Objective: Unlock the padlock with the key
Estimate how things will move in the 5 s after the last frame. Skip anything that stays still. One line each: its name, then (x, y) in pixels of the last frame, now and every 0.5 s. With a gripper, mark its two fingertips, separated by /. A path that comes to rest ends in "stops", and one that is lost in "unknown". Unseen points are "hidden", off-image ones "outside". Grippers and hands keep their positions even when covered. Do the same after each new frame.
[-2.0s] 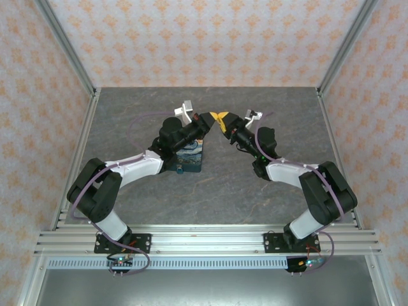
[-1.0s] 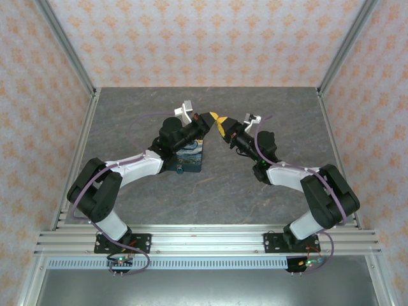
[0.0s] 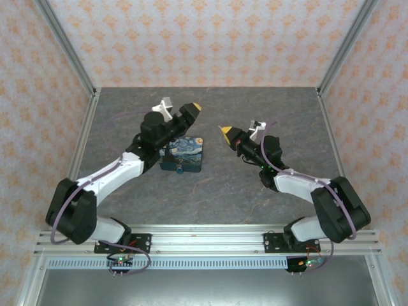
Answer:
small metal key: (221, 128) (223, 136) (225, 144) (226, 147) (224, 145) (215, 133) (207, 133) (204, 132) stops
small teal padlock: (180, 170) (180, 170) (180, 170) (189, 169) (199, 168) (199, 168) (200, 167) (196, 166) (194, 164) (195, 162) (197, 161)
Starry Night tin box: (182, 154) (182, 154) (182, 154) (188, 153) (194, 153) (194, 153) (195, 152) (196, 149) (194, 147) (196, 145) (197, 145)
robot's left gripper: (192, 117)/(199, 107) (145, 151)/(157, 139) (153, 160)/(166, 149) (175, 166)/(188, 157) (169, 162)/(188, 156) (188, 176)/(206, 175) (193, 173)/(210, 176) (194, 169)/(211, 173) (191, 165)/(208, 169) (196, 162)/(211, 163) (198, 162)/(212, 161)
robot's right gripper: (224, 129)/(224, 129) (228, 142)/(228, 142) (229, 147)/(229, 147) (229, 149)/(229, 149) (227, 146)/(227, 146) (217, 134)/(217, 134) (211, 132)/(211, 132) (206, 133)/(206, 133) stops

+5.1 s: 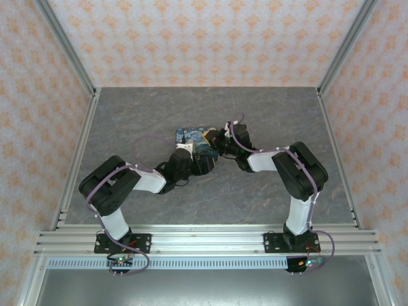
robot's left gripper: (199, 163)/(212, 161) (200, 163)/(213, 160) (199, 163)/(210, 158) (201, 162)/(209, 159) (201, 161)/(206, 159) (202, 161)/(205, 159) (202, 161)/(209, 158) (203, 162)/(208, 158) (201, 161)/(205, 158) stops

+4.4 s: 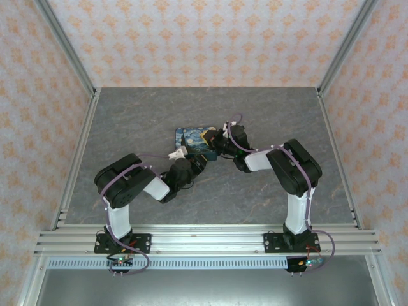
small metal key: (200, 134) (204, 132) (208, 130) (209, 144) (210, 158) (209, 165) (207, 163) stops
robot's right gripper: (202, 135)/(202, 135) (202, 135)/(202, 135) (211, 132)/(211, 132) (218, 163)/(218, 163) (215, 167)/(215, 167) (212, 166)/(212, 166) (210, 164)/(210, 164) stops

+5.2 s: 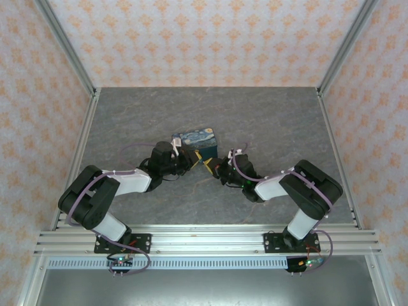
robot's right gripper: (206, 163)/(206, 163) (207, 163)/(207, 163) (206, 162)/(206, 162) (207, 163)/(207, 163) (206, 162)/(206, 162) (206, 162)/(206, 162) (206, 157)/(206, 157) (207, 155)/(207, 155) (207, 154)/(207, 154) (204, 153)/(204, 153) (203, 154)/(203, 154)

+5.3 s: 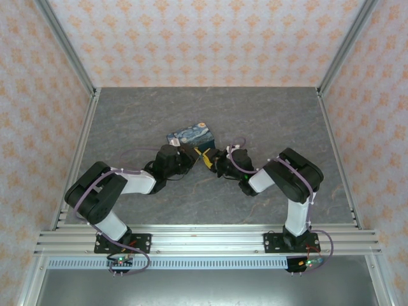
small metal key: (203, 156) (202, 163) (201, 163) (202, 163) (202, 164) (202, 164) (201, 164) (201, 164) (207, 171) stops
small teal padlock: (200, 154) (199, 159) (198, 159) (198, 159) (198, 159) (198, 160) (198, 160) (197, 160) (199, 162) stops
robot's left gripper: (200, 155)/(200, 154) (200, 160)/(200, 159) (195, 159)/(196, 159) (197, 159)/(198, 158) (197, 159)/(198, 158) (198, 159)/(198, 158) (198, 159)/(198, 158) (197, 158)/(198, 158) (195, 161)/(199, 158) (191, 167)/(202, 160) (176, 154)/(194, 148)
robot's right gripper: (203, 153)/(204, 157) (210, 151)/(213, 164) (213, 153)/(223, 160) (207, 169)/(216, 166) (205, 172)/(213, 168) (199, 169)/(207, 164) (199, 166)/(203, 163) (199, 164)/(202, 162) (208, 174)/(221, 168) (216, 168)/(230, 169) (205, 166)/(217, 170)

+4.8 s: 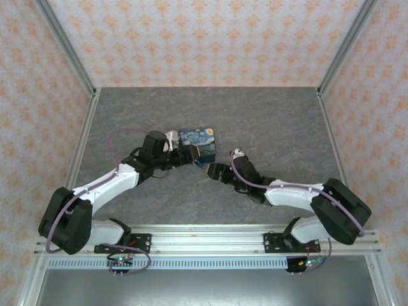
small teal padlock: (199, 164) (198, 163) (198, 163) (198, 162) (198, 162) (198, 162) (198, 162) (200, 162) (204, 162) (207, 162) (209, 163)
robot's left gripper: (183, 159)/(198, 153) (163, 149)/(183, 143) (161, 154)/(181, 147) (161, 156)/(181, 150) (162, 155)/(182, 148) (163, 155)/(183, 148) (164, 156)/(184, 148) (165, 155)/(184, 148) (165, 155)/(184, 148) (168, 149)/(190, 146) (166, 151)/(189, 149)
robot's right gripper: (210, 168)/(223, 170) (197, 161)/(208, 166) (195, 148)/(205, 154) (202, 157)/(212, 162) (205, 161)/(213, 162) (200, 165)/(207, 165) (199, 164)/(205, 164) (198, 164)/(202, 164) (201, 165)/(201, 165) (208, 166)/(208, 166) (210, 166)/(210, 166)

